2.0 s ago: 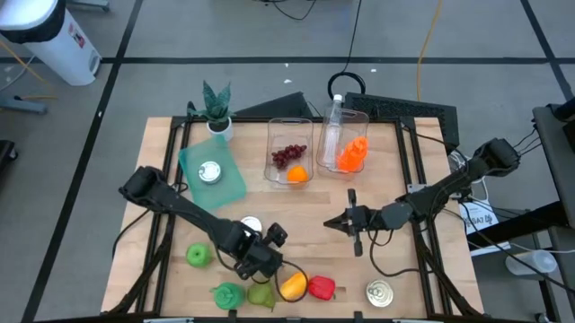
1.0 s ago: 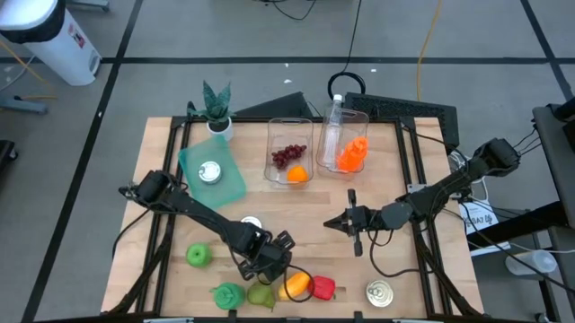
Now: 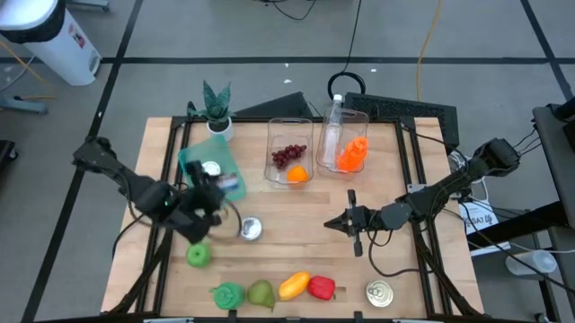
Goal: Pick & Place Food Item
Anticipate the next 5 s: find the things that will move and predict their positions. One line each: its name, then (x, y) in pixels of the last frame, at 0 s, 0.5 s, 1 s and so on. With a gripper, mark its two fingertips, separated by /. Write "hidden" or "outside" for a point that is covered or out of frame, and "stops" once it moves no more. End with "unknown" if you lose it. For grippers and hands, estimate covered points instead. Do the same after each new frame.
robot's left gripper: (226, 177)/(230, 189) (206, 164)/(213, 173) (201, 158)/(208, 167) (200, 158)/(206, 166) (204, 160)/(209, 169) (212, 167)/(218, 179) (209, 168)/(214, 177) (199, 159)/(204, 167) (199, 160)/(205, 168) (202, 162)/(207, 170) (207, 164)/(214, 177)

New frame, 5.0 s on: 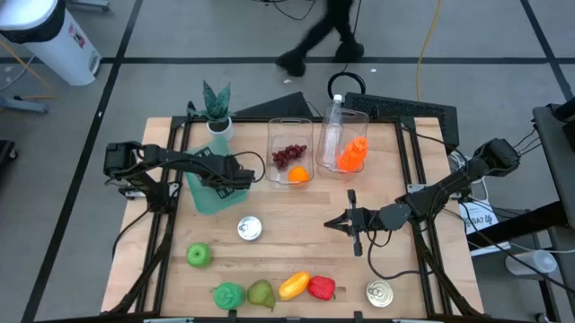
robot's left gripper: (207, 164)/(214, 177) (209, 163)/(217, 178) (212, 163)/(222, 181) (214, 164)/(225, 183) (219, 164)/(229, 184) (206, 157)/(218, 176) (207, 156)/(218, 175) (230, 181)/(232, 188) (238, 195)/(238, 199) (226, 180)/(226, 183) (222, 186)/(222, 189)
robot's right gripper: (324, 224)/(324, 224) (324, 224)/(324, 224) (324, 224)/(324, 224) (324, 224)/(324, 224) (324, 224)/(324, 224) (324, 224)/(324, 224) (324, 225)/(324, 224) (324, 225)/(324, 225) (323, 222)/(323, 222) (332, 205)/(332, 205) (350, 189)/(350, 189)

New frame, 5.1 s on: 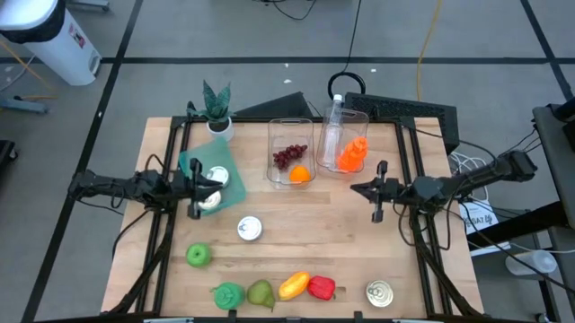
robot's left gripper: (223, 184)/(223, 187) (225, 180)/(225, 183) (225, 179)/(226, 182) (227, 177)/(227, 180) (227, 177)/(227, 179) (227, 177)/(227, 179) (227, 177)/(227, 179) (227, 177)/(227, 179) (227, 177)/(227, 180) (219, 209)/(217, 213) (221, 229)/(216, 237)

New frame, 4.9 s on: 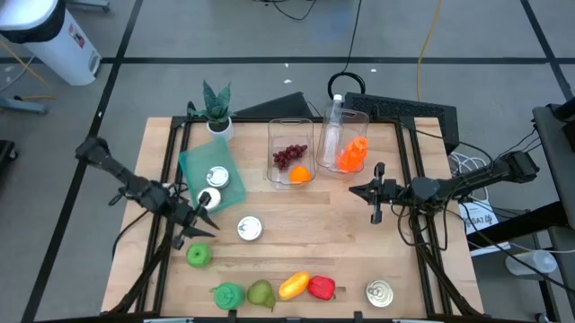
robot's left gripper: (219, 230)/(215, 238) (216, 236)/(208, 249) (217, 253)/(197, 275) (226, 282)/(204, 304) (237, 273)/(218, 298) (236, 277)/(215, 301) (239, 271)/(219, 297) (233, 272)/(213, 296) (235, 276)/(215, 300) (243, 281)/(223, 306) (242, 285)/(221, 309)

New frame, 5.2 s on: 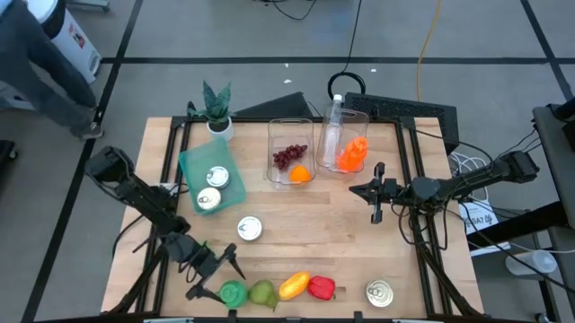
green bottle: (233, 294) (233, 296) (237, 293) (260, 253) (295, 183) (344, 115) (348, 110) (348, 108) (347, 103) (347, 100) (347, 105)
robot's left gripper: (245, 282)/(224, 306) (251, 297)/(229, 319) (249, 299)/(231, 317) (260, 283)/(251, 296) (301, 175)/(299, 193) (354, 96)/(354, 109) (357, 97)/(354, 108) (361, 95)/(360, 107) (349, 83)/(345, 95) (358, 92)/(356, 104) (356, 91)/(356, 102)
robot's right gripper: (350, 188)/(350, 188) (350, 188)/(350, 188) (350, 188)/(350, 188) (350, 188)/(350, 188) (350, 188)/(350, 188) (350, 200)/(350, 200) (359, 191)/(359, 191) (363, 183)/(363, 183) (364, 166)/(364, 166) (375, 148)/(376, 147) (377, 146)/(378, 146)

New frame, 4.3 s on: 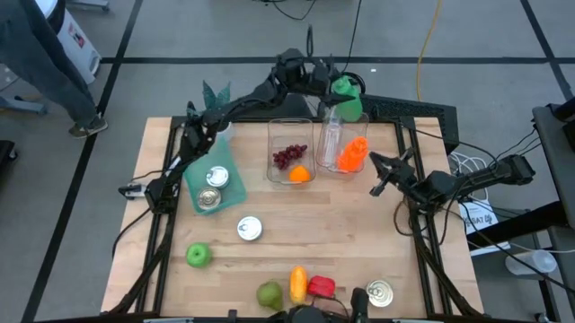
green bottle: (347, 99) (347, 103) (347, 108) (346, 116) (344, 121) stops
red bell pepper: (322, 287) (320, 286) (318, 285) (315, 278) stops
robot's left gripper: (355, 86)/(353, 99) (356, 87)/(356, 99) (356, 96)/(356, 107) (354, 97)/(354, 113) (354, 87)/(354, 105) (257, 95)/(255, 102) (239, 150)/(238, 154) (221, 157)/(221, 160) (229, 172)/(228, 175) (227, 163)/(227, 166) (226, 176)/(226, 179)
robot's right gripper: (369, 154)/(370, 153) (375, 148)/(377, 147) (381, 144)/(382, 143) (381, 144)/(382, 143) (381, 144)/(381, 143) (379, 145)/(380, 144) (355, 186)/(355, 185) (356, 184)/(356, 183) (350, 192)/(350, 191) (348, 192)/(348, 190) (349, 180)/(349, 178)

